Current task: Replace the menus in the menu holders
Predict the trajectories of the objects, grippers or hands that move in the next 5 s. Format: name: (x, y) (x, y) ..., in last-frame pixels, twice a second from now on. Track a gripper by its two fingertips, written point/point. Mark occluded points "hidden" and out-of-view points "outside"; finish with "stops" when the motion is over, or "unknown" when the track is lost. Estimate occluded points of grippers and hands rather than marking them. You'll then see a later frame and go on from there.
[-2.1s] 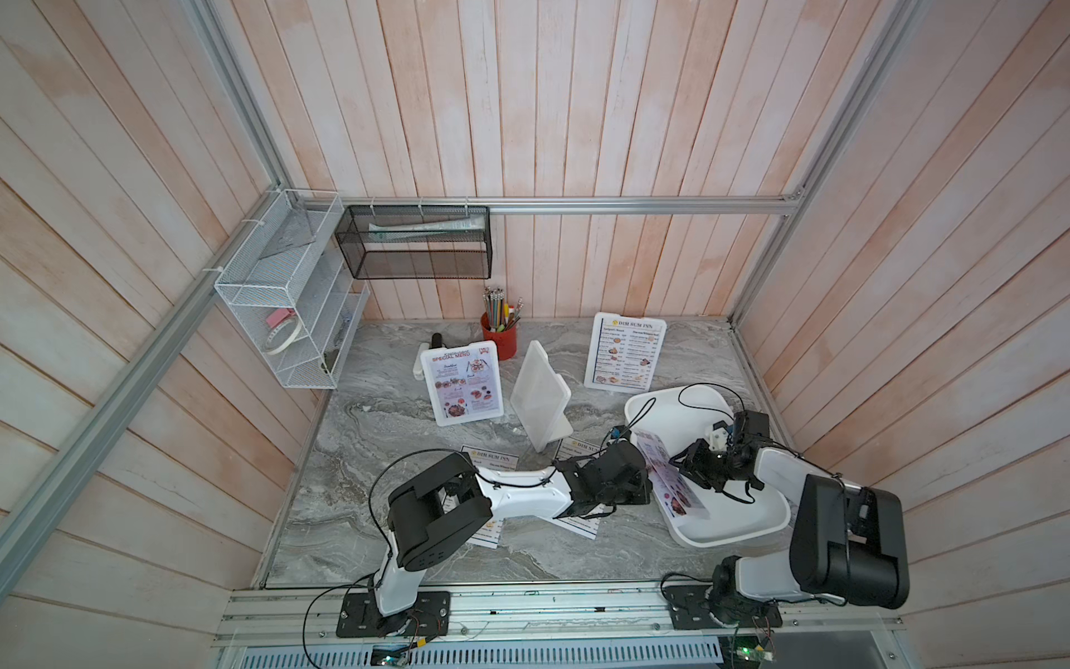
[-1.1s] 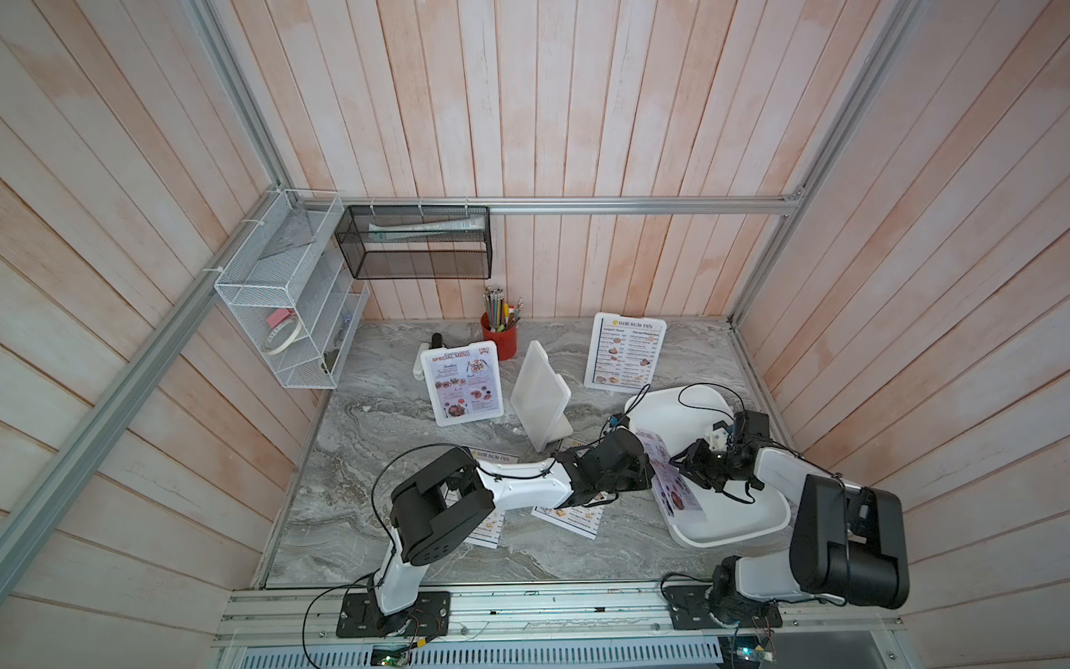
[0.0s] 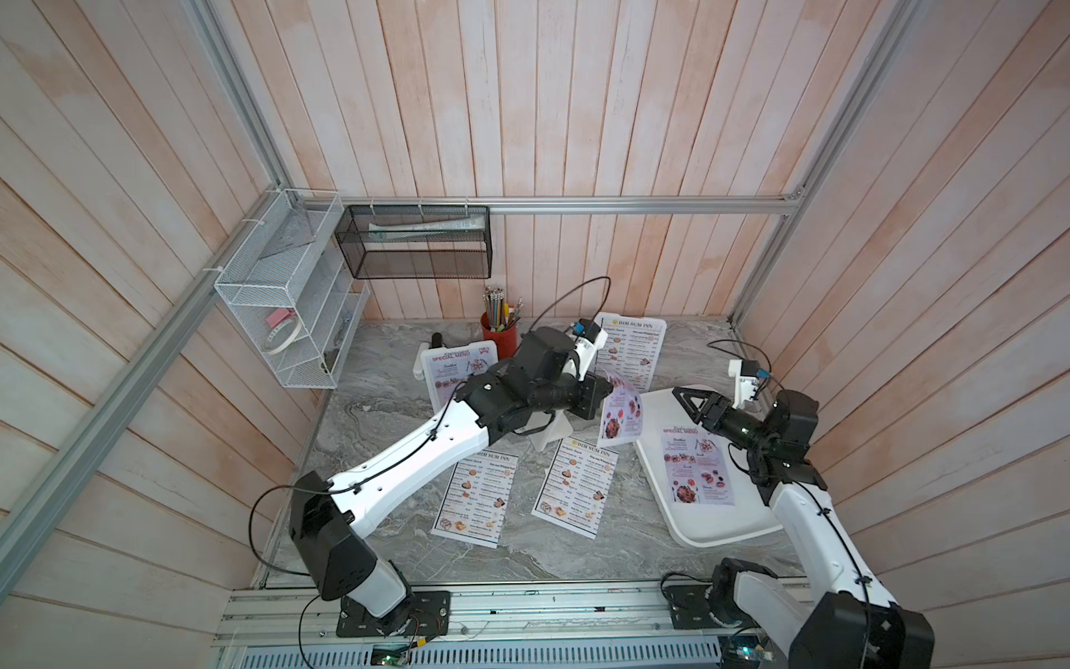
pink special menu sheet: (620, 411) (610, 397) (604, 398) (604, 416) (604, 412) (599, 409) (593, 455) (572, 557) stops
robot's left gripper: (613, 390)/(613, 390) (591, 386)/(591, 386) (582, 391)/(582, 391) (576, 399)/(576, 399) (576, 405)/(576, 405) (571, 406)/(571, 406) (553, 392)/(566, 404) (511, 400)/(532, 402) (503, 527)/(530, 526) (538, 569)/(563, 568) (547, 567)/(571, 564)
robot's right gripper: (675, 390)/(684, 395) (627, 414)/(624, 404) (625, 415)/(620, 404) (627, 403)/(625, 398) (618, 398)/(616, 397) (618, 402)/(616, 401) (619, 396)/(620, 396) (626, 389)/(630, 390) (587, 501)/(604, 505) (588, 535)/(609, 543) (578, 534)/(597, 543)

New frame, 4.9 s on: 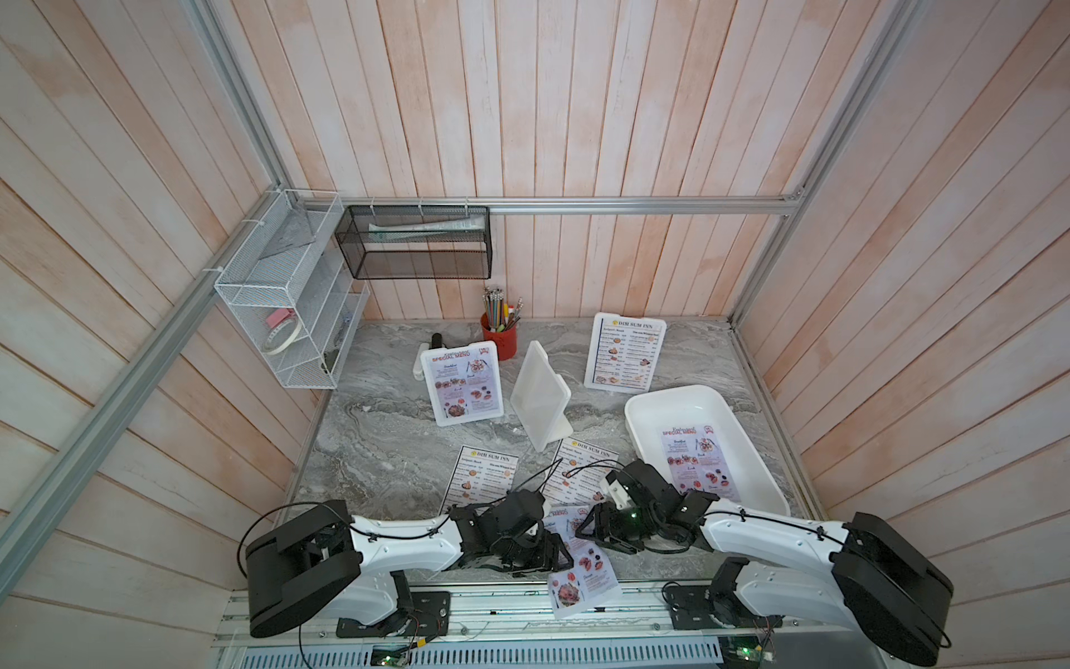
pink special menu sheet: (577, 559) (574, 554) (577, 552) (577, 553) (576, 553) (575, 552) (579, 528) (585, 489) (591, 449) (586, 421) (582, 405)
robot's left gripper: (547, 568)/(571, 565) (542, 561)/(566, 558) (541, 558)/(565, 554) (540, 552)/(564, 549) (540, 552)/(563, 548) (539, 551)/(563, 547) (539, 549)/(562, 546) (516, 539)/(545, 539) (520, 464)/(553, 476) (533, 412)/(559, 431) (553, 390)/(572, 413)
robot's right gripper: (578, 534)/(597, 543) (585, 535)/(603, 544) (598, 524)/(617, 533) (597, 512)/(615, 519) (588, 514)/(603, 521) (594, 522)/(603, 527) (605, 522)/(606, 522) (605, 499)/(605, 499) (606, 435)/(606, 435) (609, 399)/(609, 399) (609, 381)/(609, 381)

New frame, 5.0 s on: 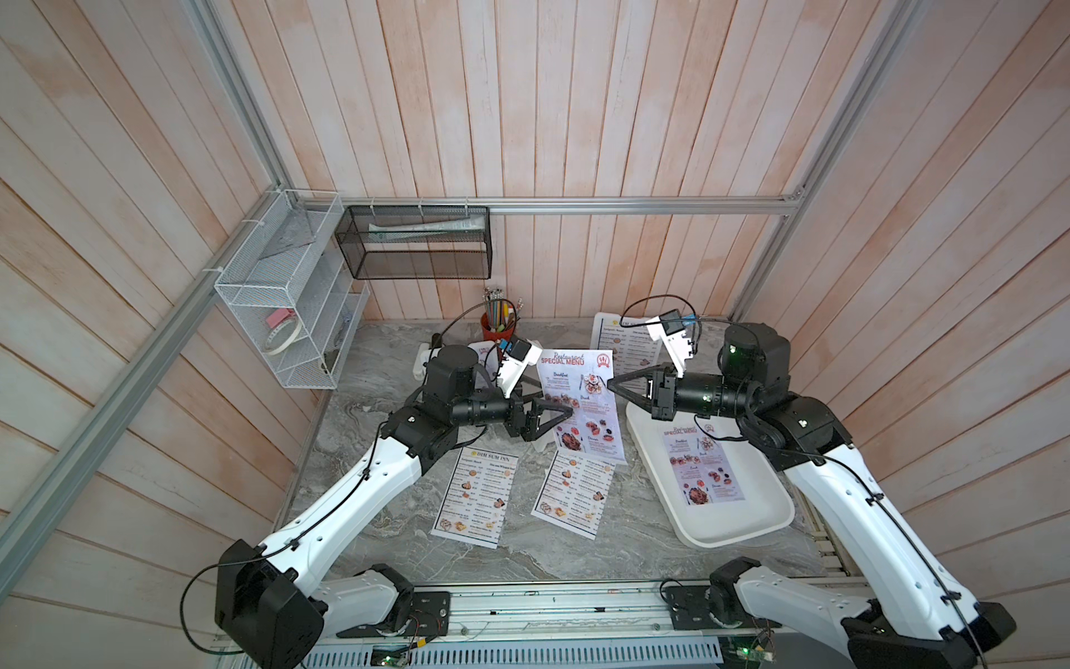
pink special menu sheet: (582, 405) (580, 402) (582, 393) (580, 389) (578, 385) (572, 391) (570, 391) (573, 384) (575, 373) (581, 370) (586, 363)
robot's left gripper: (552, 390)/(571, 412) (556, 387)/(569, 409) (552, 381)/(564, 402) (554, 380)/(566, 402) (554, 375)/(561, 397) (557, 378)/(560, 393) (557, 386)/(558, 391) (556, 388)/(556, 389) (561, 377)/(561, 377) (566, 373)/(566, 373) (564, 363)/(568, 372)
robot's right gripper: (609, 383)/(609, 383) (615, 371)/(615, 371) (620, 368)/(620, 368) (619, 368)/(619, 368) (614, 368)/(614, 368) (607, 366)/(608, 366) (610, 363)/(610, 363) (613, 360)/(613, 360) (613, 379)/(615, 362) (605, 386)/(604, 377) (601, 374)/(601, 374)

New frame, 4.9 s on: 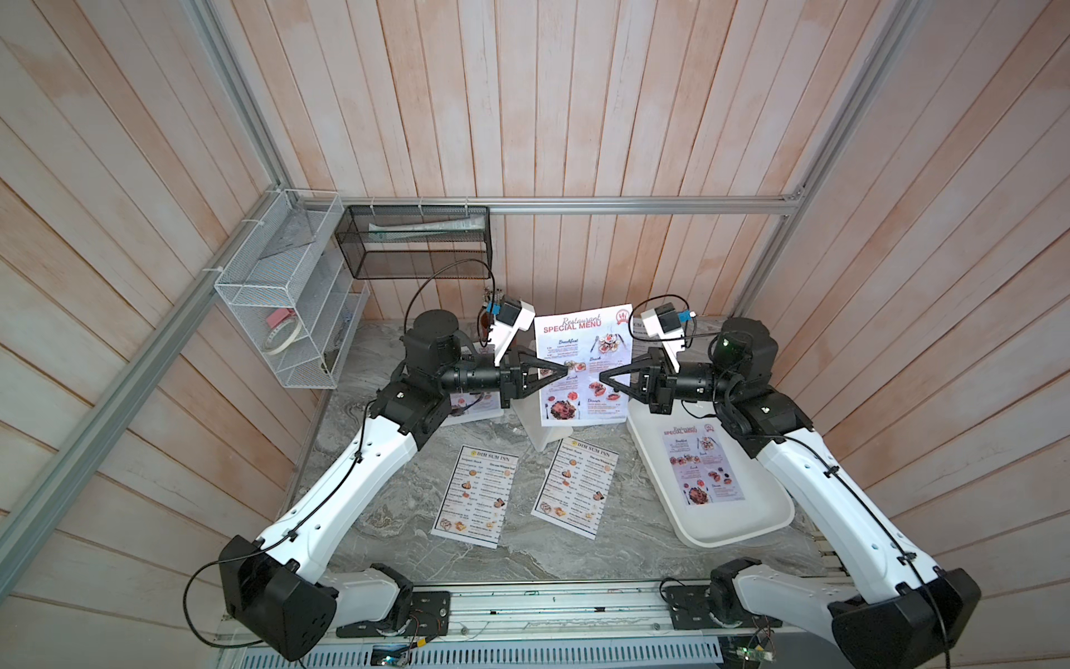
pink special menu sheet: (585, 366) (592, 343) (597, 331) (596, 333) (594, 338) (595, 342) (597, 344) (598, 345) (593, 344) (575, 343) (565, 338)
robot's left gripper: (566, 368)/(567, 372) (521, 354)/(539, 358) (519, 390)/(535, 390) (513, 389)/(529, 389) (510, 388)/(526, 387) (510, 388)/(526, 388) (510, 388)/(525, 388) (510, 389)/(525, 389) (512, 394)/(528, 395) (505, 391)/(521, 392) (500, 392)/(516, 393)
robot's right gripper: (601, 376)/(601, 376) (612, 340)/(612, 340) (602, 338)/(602, 338) (602, 338)/(602, 338) (599, 343)/(600, 343) (602, 343)/(602, 343) (601, 344)/(601, 344) (606, 346)/(607, 346) (601, 347)/(601, 347) (582, 348)/(582, 348) (568, 339)/(568, 338)

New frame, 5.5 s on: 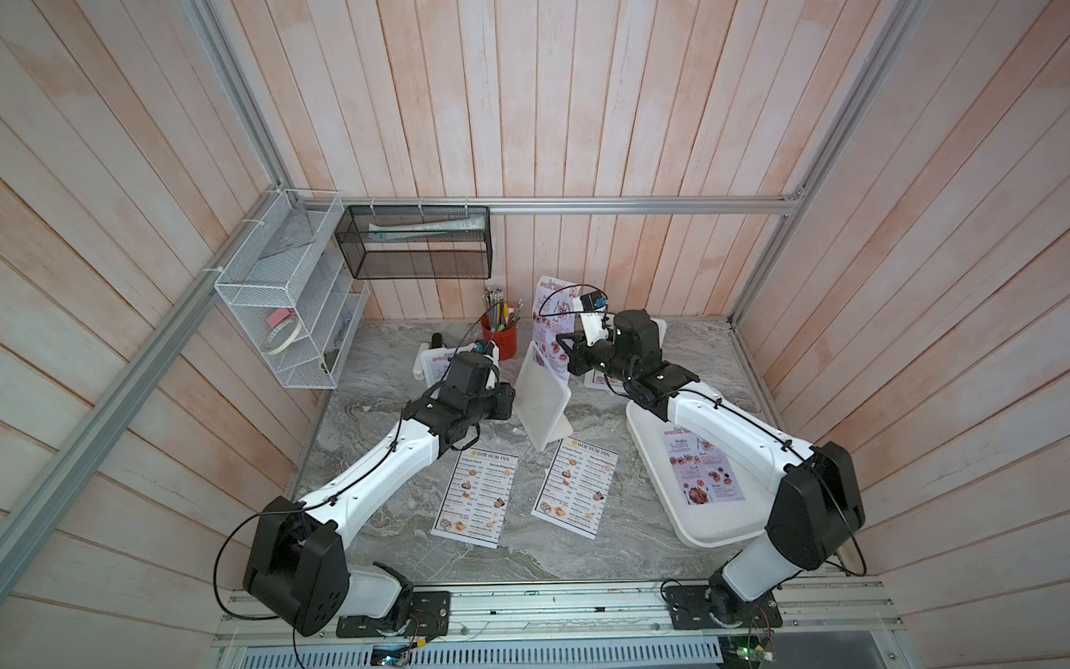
pink special menu sheet: (557, 331) (557, 338) (562, 344) (565, 343) (566, 348) (567, 350) (564, 351) (559, 349) (559, 354) stops
robot's right gripper: (557, 337)/(557, 337) (557, 343)/(557, 343) (560, 348)/(561, 348) (562, 347)/(562, 347) (559, 354)/(561, 353) (556, 358)/(562, 355) (557, 362)/(560, 361) (561, 371)/(562, 371) (559, 372)/(564, 370) (559, 373)/(566, 370) (571, 345)/(580, 340)

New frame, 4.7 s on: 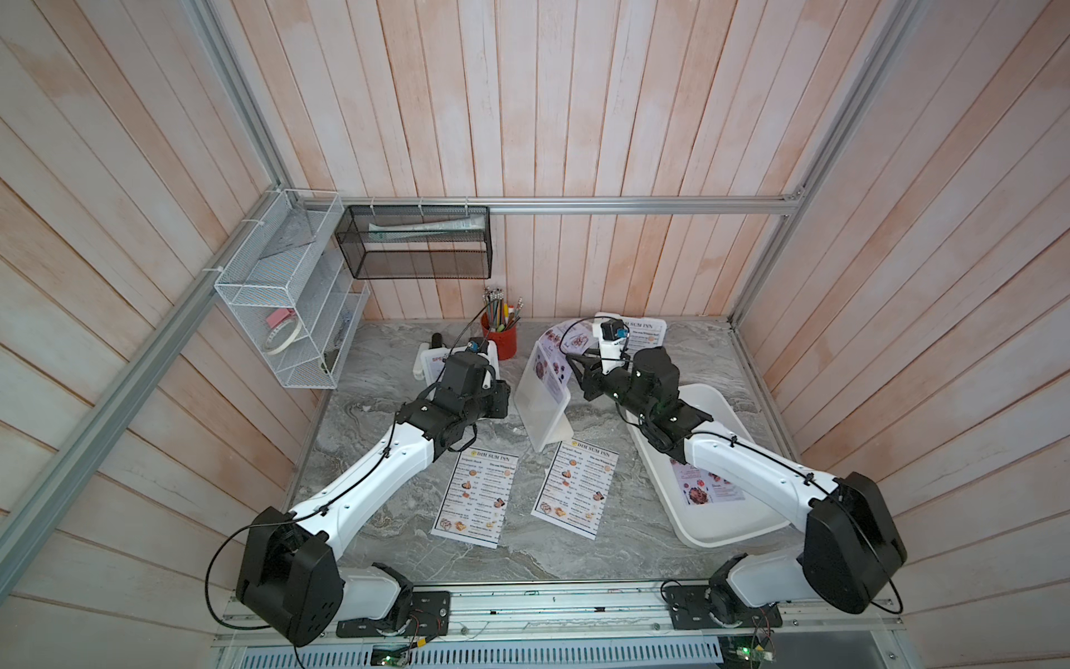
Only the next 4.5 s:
pink special menu sheet: (558, 363) (559, 358) (560, 352) (556, 360) (550, 372) (548, 379) (550, 381) (548, 383) (545, 388) (542, 392)
robot's right gripper: (567, 356)/(576, 351) (570, 339)/(579, 335) (576, 328)/(577, 328) (569, 343)/(570, 342) (562, 362)/(564, 361) (559, 374)/(568, 371) (578, 326)/(581, 325) (562, 336)/(563, 336) (556, 345)/(557, 345) (547, 350)/(548, 350)

